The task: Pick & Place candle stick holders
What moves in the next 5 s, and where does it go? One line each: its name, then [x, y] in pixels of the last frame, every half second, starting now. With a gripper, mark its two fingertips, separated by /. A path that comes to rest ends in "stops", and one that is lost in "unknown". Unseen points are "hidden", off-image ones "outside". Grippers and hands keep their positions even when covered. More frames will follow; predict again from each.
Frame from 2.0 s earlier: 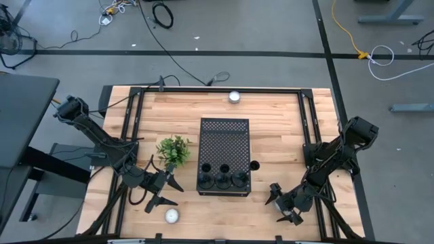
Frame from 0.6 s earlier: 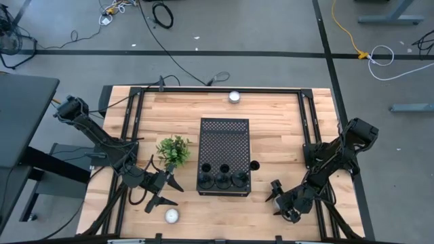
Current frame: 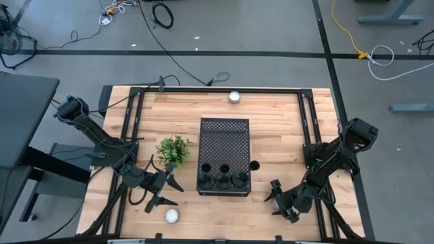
robot's right gripper: [271, 214]/[265, 202] [270, 213]/[265, 204] [273, 218]/[264, 201] [276, 217]/[267, 200] [280, 214]/[271, 196] [282, 210]/[273, 193] [281, 207]/[274, 191] [280, 204]/[276, 195] [276, 202]/[274, 196] [276, 210]/[271, 193] [278, 205]/[275, 189]

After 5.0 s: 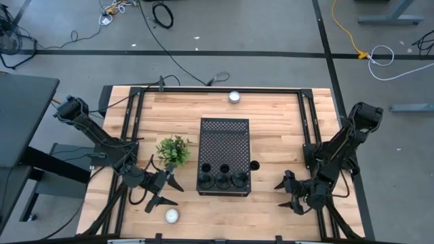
robot's right gripper: [278, 205]/[275, 189] [289, 199]/[287, 188] [298, 198]/[296, 191] [298, 204]/[295, 189] [298, 199]/[299, 182] [305, 201]/[310, 182] [303, 208]/[308, 190] [302, 214]/[305, 195] [296, 213]/[300, 195] [295, 215]/[302, 199] [298, 211]/[308, 196]

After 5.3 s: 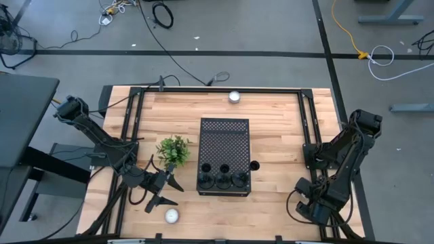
robot's right gripper: [301, 204]/[311, 190] [301, 201]/[312, 187] [298, 200]/[307, 185] [291, 198]/[300, 183] [288, 202]/[296, 188] [288, 194]/[297, 179] [291, 185]/[302, 172] stops

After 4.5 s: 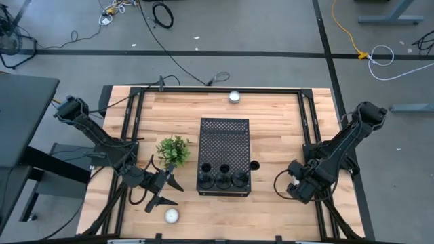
robot's right gripper: [291, 187]/[302, 174] [292, 187]/[303, 174] [290, 189]/[301, 176] [292, 192]/[303, 180] [292, 192]/[302, 179] [290, 190]/[301, 178] [292, 189]/[300, 180] [292, 187]/[299, 177] [283, 170]/[292, 160] [268, 154]/[277, 145] [244, 138]/[252, 129]

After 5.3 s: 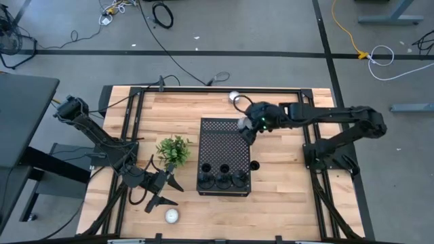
white tealight candle: [244, 124] [233, 121] [230, 121] [227, 121] stops
robot's right gripper: [239, 131]/[246, 122] [230, 127]/[235, 116] [229, 127]/[234, 115] [226, 131]/[231, 120] [223, 132]/[228, 121] stops

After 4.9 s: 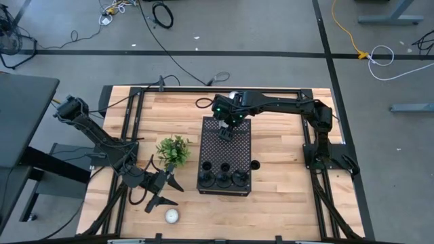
robot's right gripper: [223, 133]/[228, 122] [224, 134]/[230, 120] [224, 133]/[229, 119] [224, 135]/[229, 120] [224, 135]/[229, 120] [225, 134]/[230, 119] [228, 129]/[234, 114] [239, 118]/[245, 103] [244, 101]/[254, 89] [240, 100]/[248, 91] [238, 99]/[248, 91]

